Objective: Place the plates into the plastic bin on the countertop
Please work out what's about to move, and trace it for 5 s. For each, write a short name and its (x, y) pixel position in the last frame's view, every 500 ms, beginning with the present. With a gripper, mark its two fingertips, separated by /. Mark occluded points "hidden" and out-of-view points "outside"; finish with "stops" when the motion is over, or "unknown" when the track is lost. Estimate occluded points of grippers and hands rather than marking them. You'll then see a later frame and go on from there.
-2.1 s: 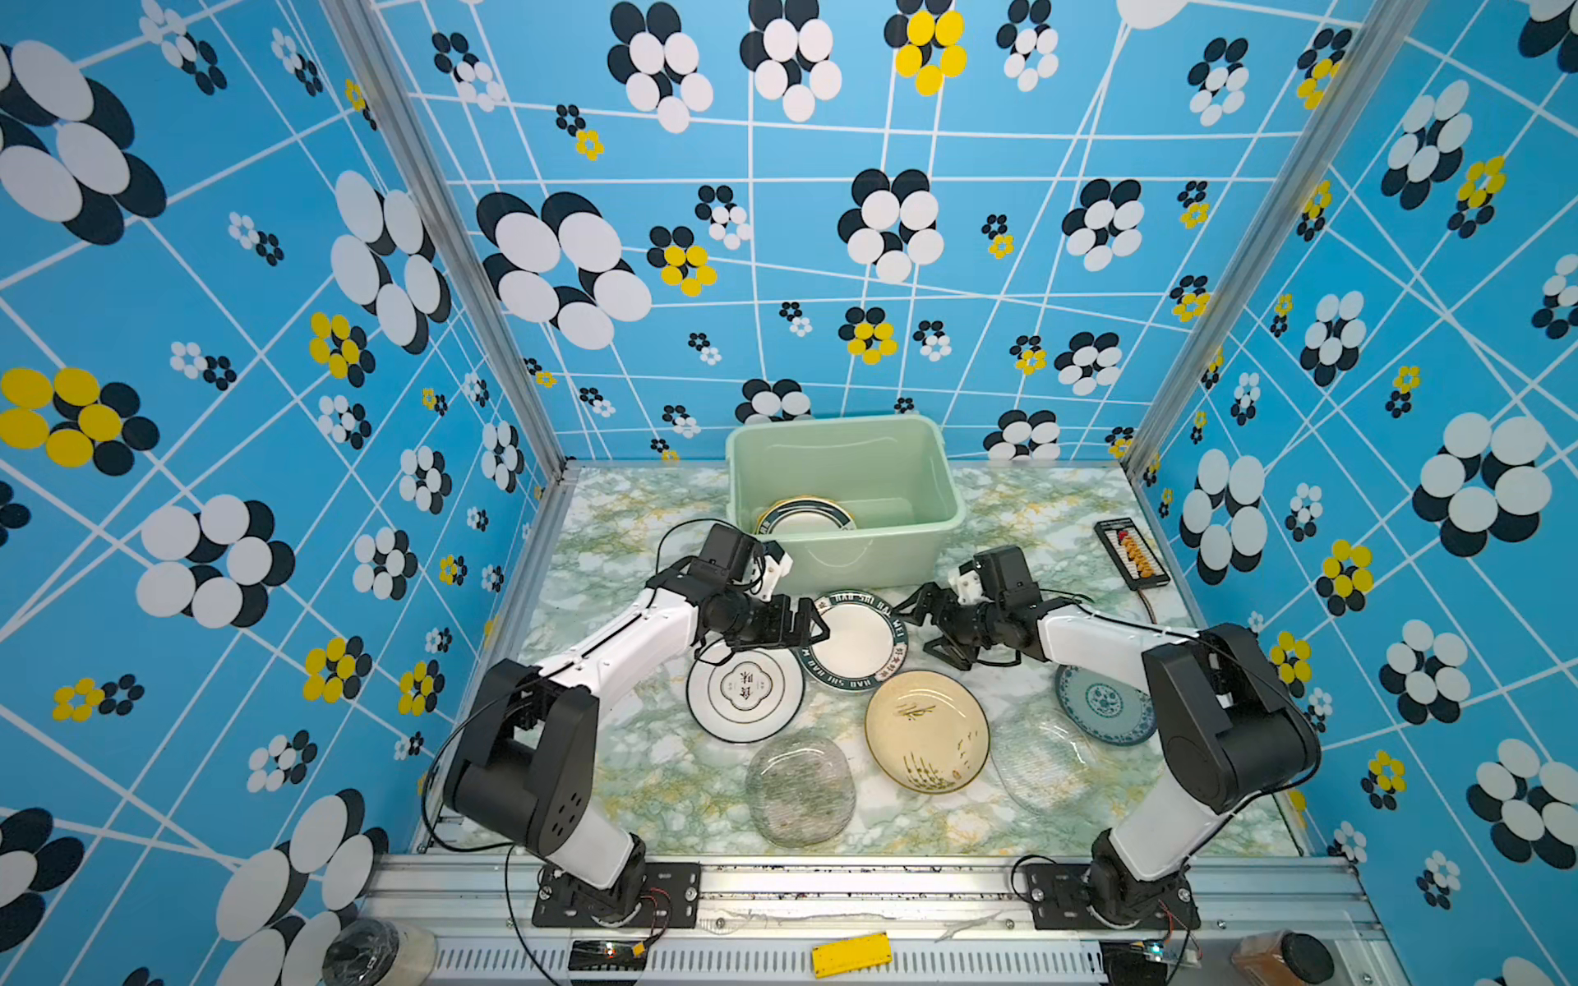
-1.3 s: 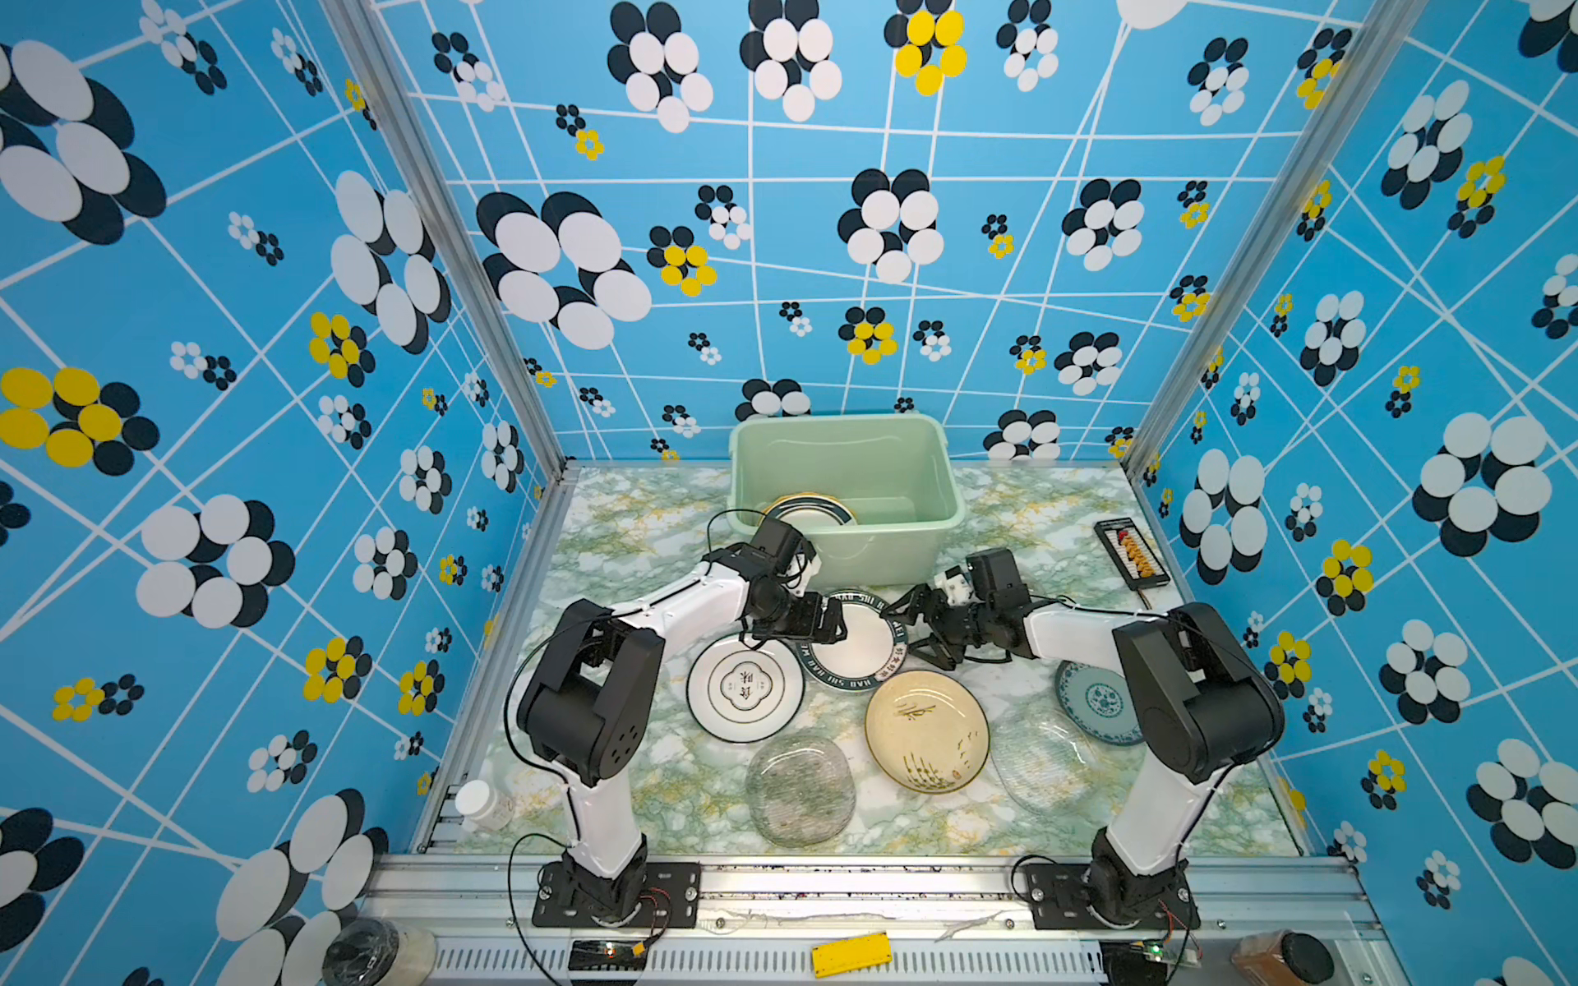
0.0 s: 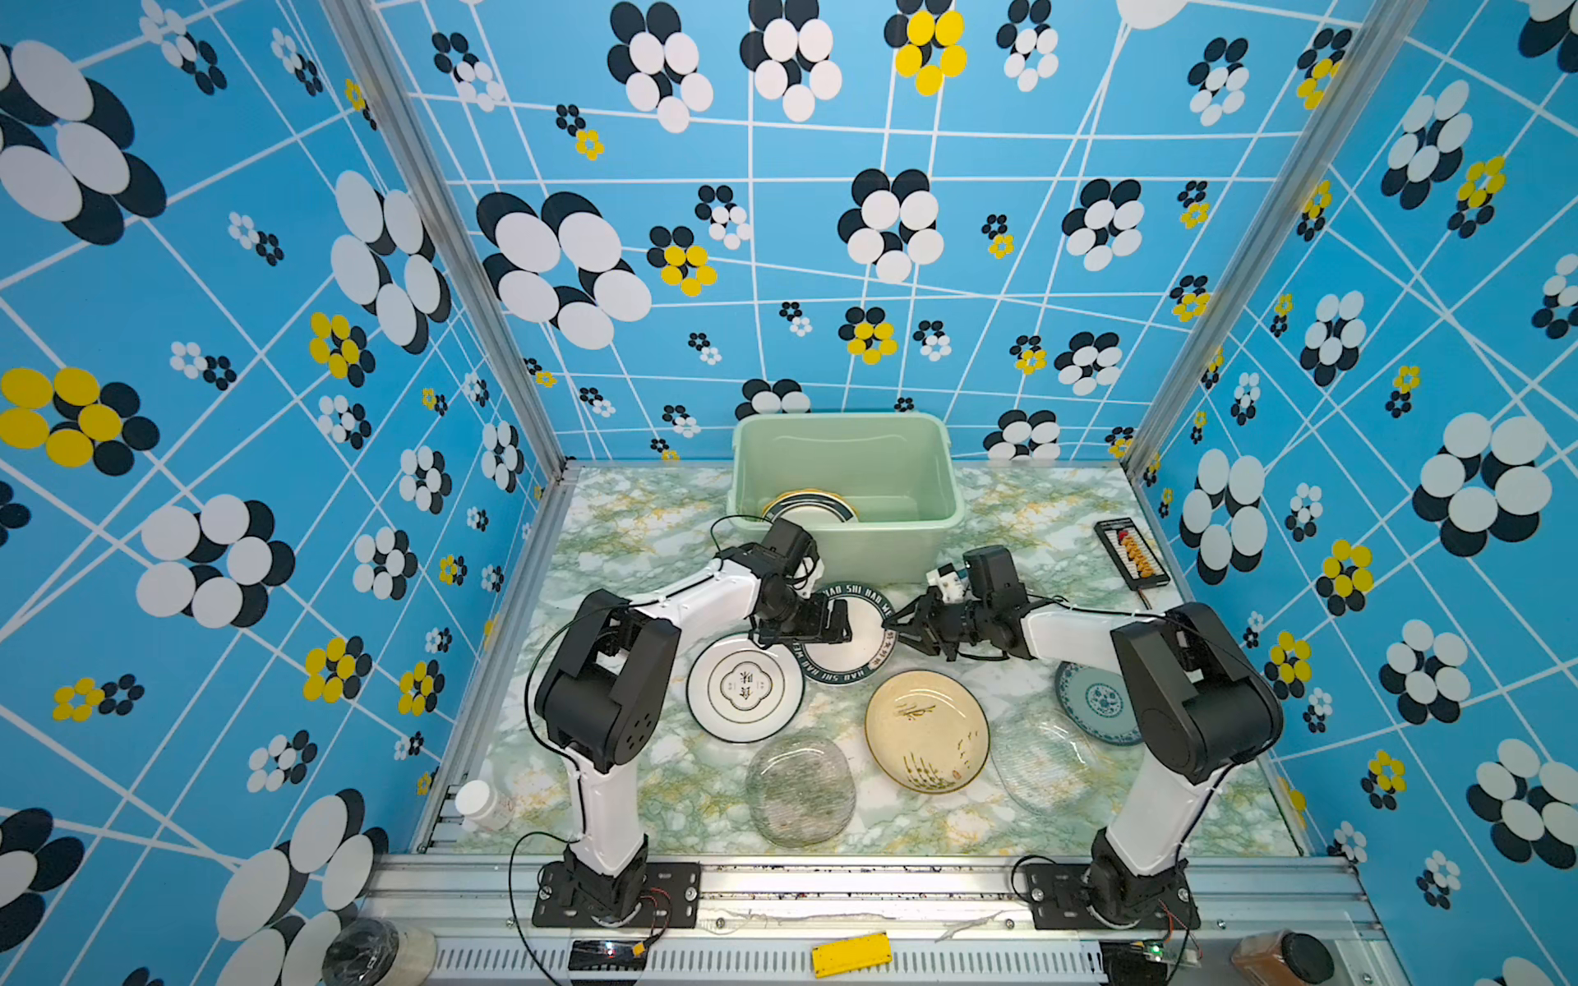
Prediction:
white plate with dark green lettered rim: (843, 634) (852, 625) (861, 616) (864, 605) (844, 587) (832, 574) (831, 570) (841, 572) (843, 560) (848, 483) (806, 451)
robot's left gripper: (799, 639)/(851, 637) (802, 636)/(853, 635) (794, 608)/(848, 608) (755, 597)/(809, 588) (786, 605)/(815, 594) (795, 591)/(801, 586) (792, 585)/(794, 583) (804, 587)/(805, 585) (800, 584)/(811, 565) (722, 558)/(752, 526) (705, 565)/(743, 530)
robot's right gripper: (883, 624)/(889, 634) (891, 638)/(892, 639) (904, 626)/(905, 627) (922, 603)/(923, 604) (901, 587)/(902, 589) (894, 580)/(896, 581) (885, 568)/(897, 580) (859, 550)/(869, 563) (863, 548)/(865, 550) (873, 472)/(875, 475) (829, 439)/(831, 442)

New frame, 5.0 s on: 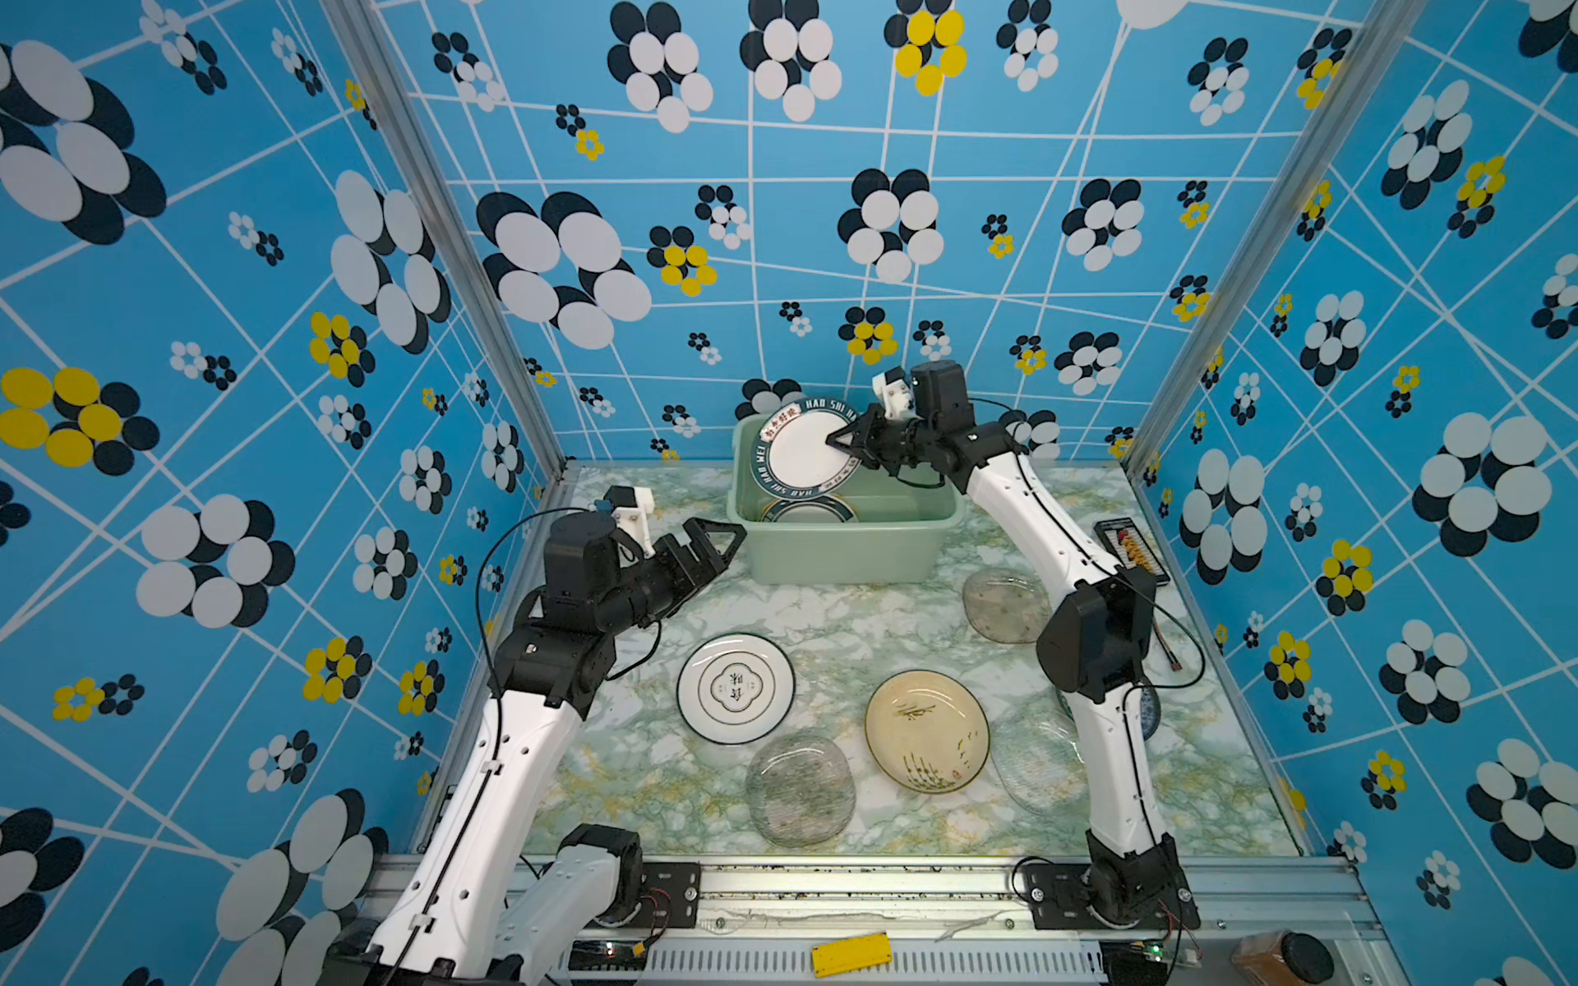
white plate with dark green lettered rim: (806, 451) (806, 493) (811, 501) (811, 510) stops
robot's left gripper: (705, 565)/(743, 530) (712, 574)/(751, 539) (715, 576)/(754, 542) (718, 577)/(756, 542) (719, 577)/(756, 543) (720, 580)/(757, 545) (719, 574)/(756, 540) (702, 570)/(744, 536) (633, 639)/(692, 597) (629, 719)/(693, 679) (652, 734)/(701, 698)
robot's right gripper: (829, 439)/(831, 442) (822, 484)/(825, 487) (830, 494)/(833, 496) (830, 506)/(841, 511) (833, 518)/(857, 525) (830, 522)/(868, 525) (835, 504)/(882, 501) (838, 467)/(887, 464) (835, 442)/(883, 447) (855, 602)/(891, 621) (820, 645)/(853, 668)

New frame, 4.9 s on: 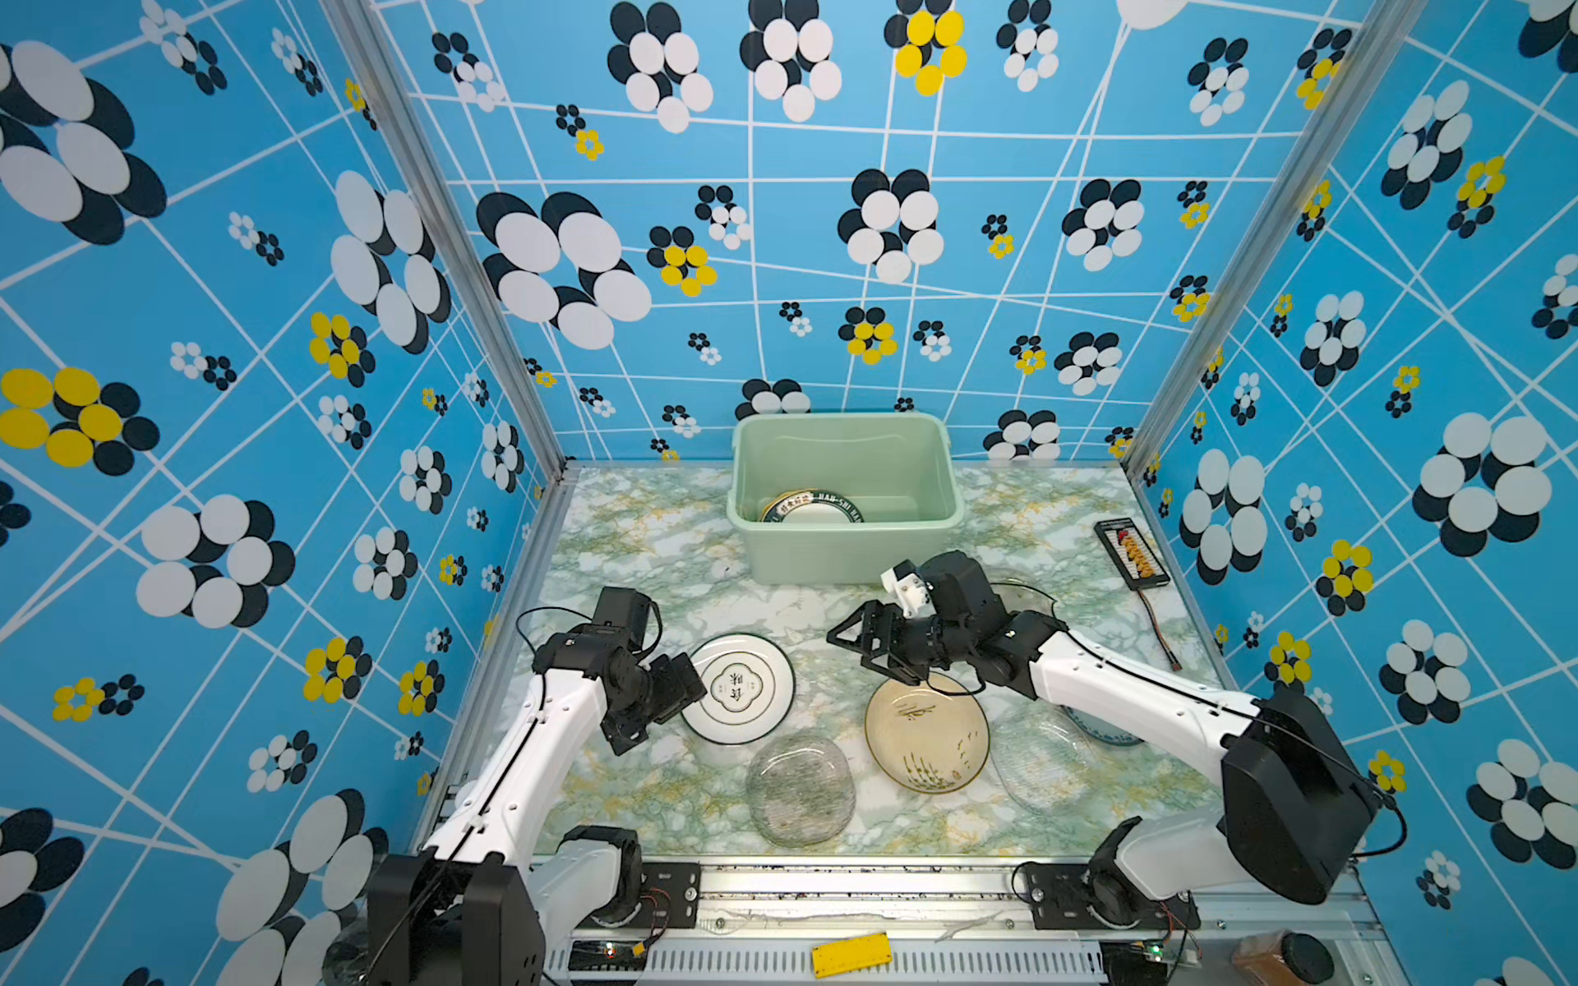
white plate with thin black rim: (735, 688) (735, 688) (735, 688) (739, 687) (745, 682) (745, 679) (745, 675) (745, 673) (740, 663) (764, 631) (831, 498)
robot's left gripper: (648, 733)/(701, 695) (667, 725)/(701, 697) (680, 725)/(698, 710) (689, 717)/(695, 712) (696, 705)/(699, 702) (698, 712)/(700, 709) (699, 710)/(702, 707) (701, 708)/(703, 704) (696, 718)/(711, 696) (665, 675)/(697, 634) (665, 619)/(697, 578)
robot's right gripper: (828, 638)/(860, 661) (805, 657)/(836, 681) (792, 657)/(821, 682) (787, 664)/(814, 690) (779, 655)/(802, 681) (771, 657)/(788, 680) (765, 670)/(776, 684) (767, 674)/(771, 679) (765, 658)/(768, 660) (793, 623)/(797, 624) (859, 497)/(863, 499)

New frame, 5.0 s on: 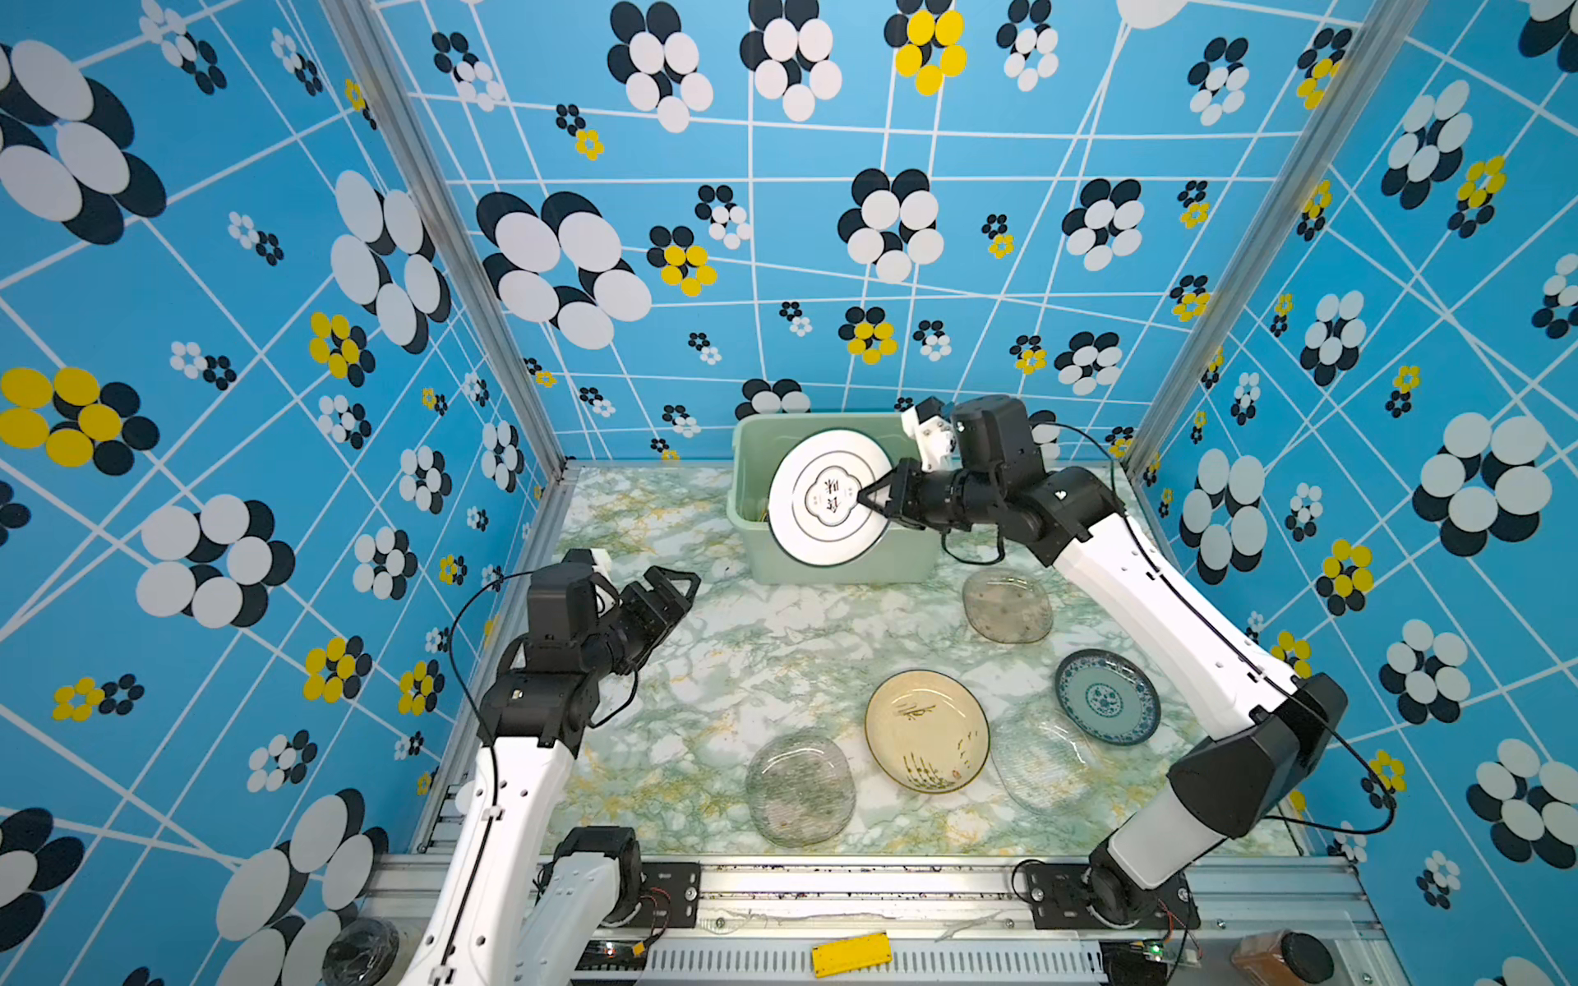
robot's left gripper: (665, 619)/(697, 578) (711, 597)/(755, 566) (720, 585)/(767, 552) (723, 582)/(770, 550) (723, 584)/(771, 551) (726, 580)/(773, 547) (729, 584)/(777, 552) (715, 588)/(764, 554) (694, 590)/(747, 555) (683, 602)/(743, 570) (755, 609)/(816, 598)
robot's right gripper: (859, 498)/(863, 499) (849, 426)/(852, 428) (838, 456)/(841, 459) (833, 489)/(836, 492) (832, 502)/(835, 504) (830, 511)/(838, 516) (824, 516)/(852, 530) (820, 519)/(867, 532) (831, 478)/(886, 484) (879, 460)/(943, 465) (954, 598)/(1016, 614)

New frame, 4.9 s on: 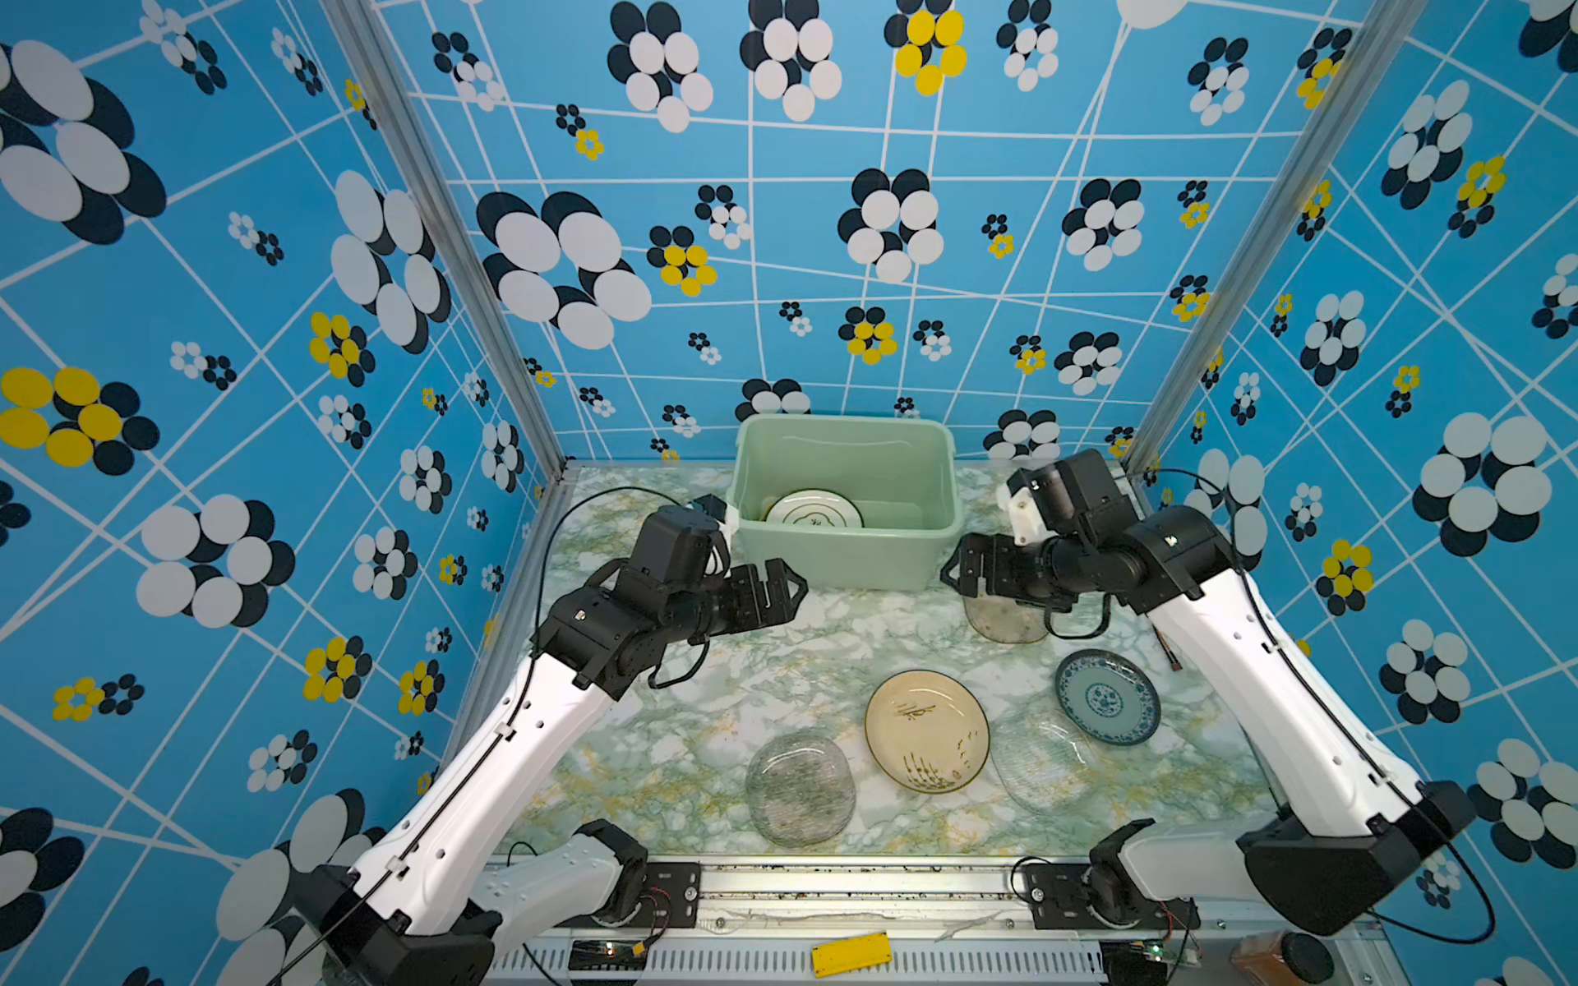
beige plate with plant pattern: (927, 730) (927, 730) (927, 730) (926, 729) (911, 724) (896, 704) (878, 680) stops
robot's left gripper: (744, 601)/(806, 588) (797, 672)/(856, 676) (801, 692)/(860, 699) (799, 697)/(858, 704) (799, 699)/(858, 705) (795, 694)/(854, 701) (782, 688)/(842, 690) (779, 677)/(835, 669) (790, 686)/(837, 674) (808, 689)/(850, 673) (818, 693)/(857, 670)
robot's right gripper: (943, 576)/(1006, 589) (958, 681)/(1012, 700) (952, 701)/(993, 705) (948, 701)/(978, 703) (952, 709)/(966, 710) (944, 702)/(950, 703) (927, 692)/(933, 694) (911, 681)/(944, 699) (919, 672)/(944, 697) (908, 663)/(928, 689) (903, 661)/(922, 688)

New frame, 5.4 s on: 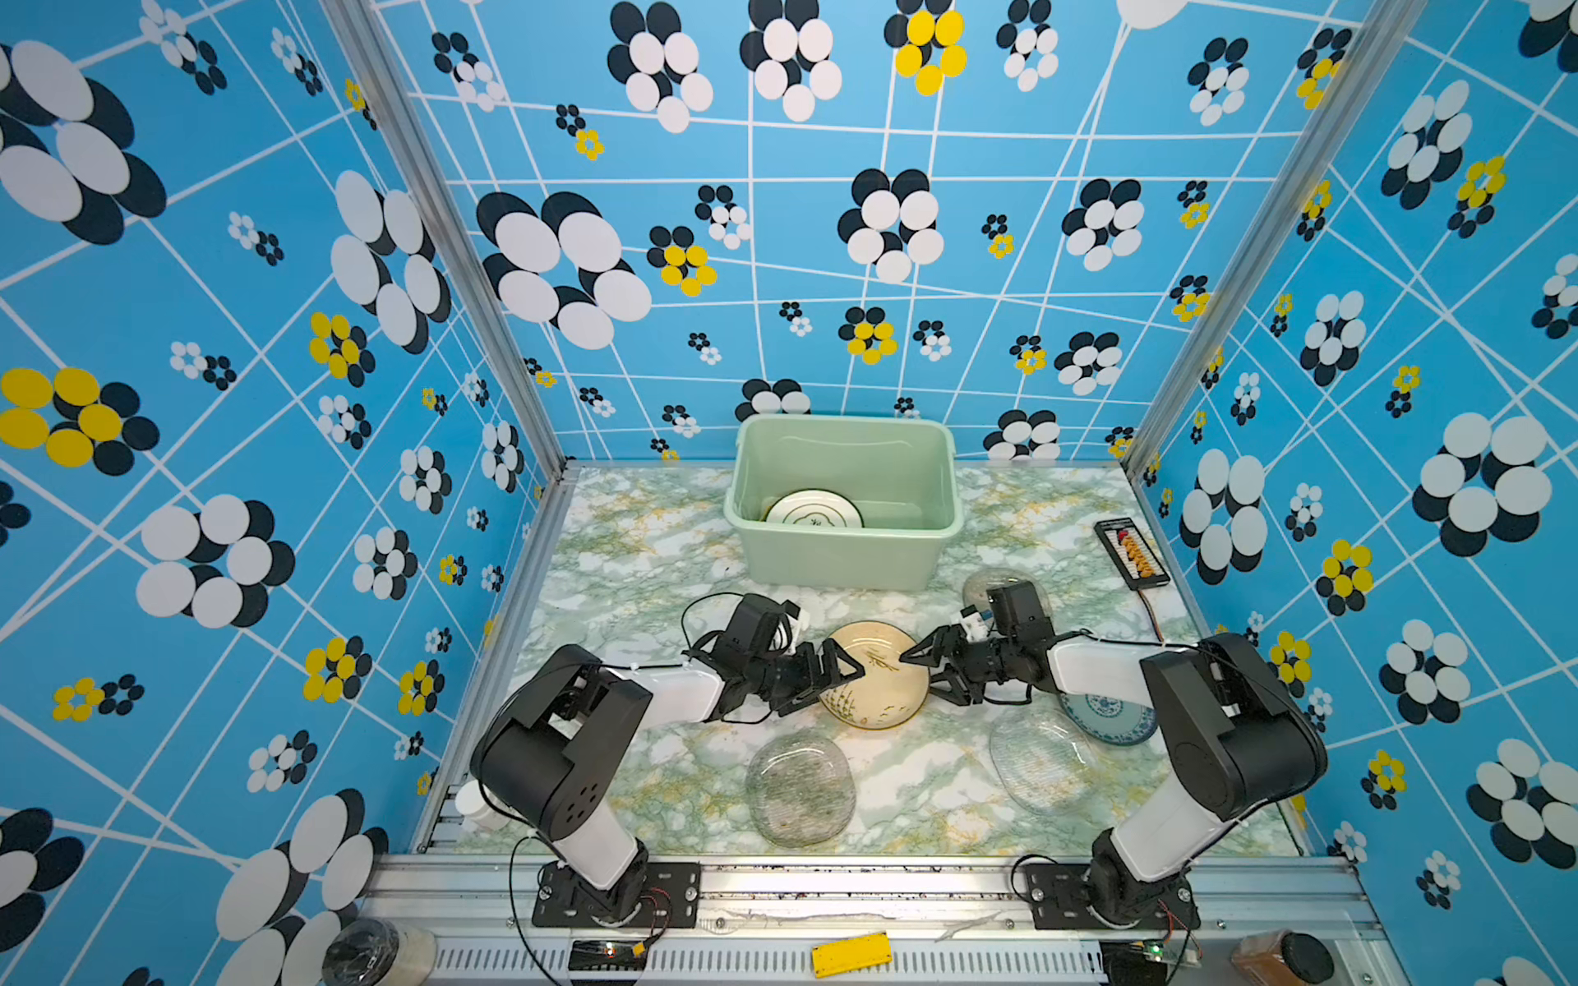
beige plate with plant pattern: (870, 673) (866, 667) (861, 662) (858, 660) (856, 657) (865, 637) (886, 603) (902, 554) (864, 470) (832, 451) (814, 461)
robot's left gripper: (825, 695)/(864, 673) (827, 698)/(866, 676) (828, 698)/(868, 677) (830, 700)/(869, 678) (828, 704)/(869, 682) (826, 685)/(867, 667) (762, 641)/(806, 620) (701, 592)/(754, 566) (697, 594)/(749, 568) (705, 591)/(753, 565) (713, 599)/(759, 571)
robot's right gripper: (901, 659)/(917, 685) (901, 648)/(914, 670) (889, 652)/(902, 670) (887, 661)/(898, 676) (887, 659)/(894, 668) (900, 656)/(903, 660) (935, 650)/(940, 654) (954, 552)/(960, 555) (909, 478)/(914, 481) (864, 424)/(869, 427) (851, 469)/(855, 471)

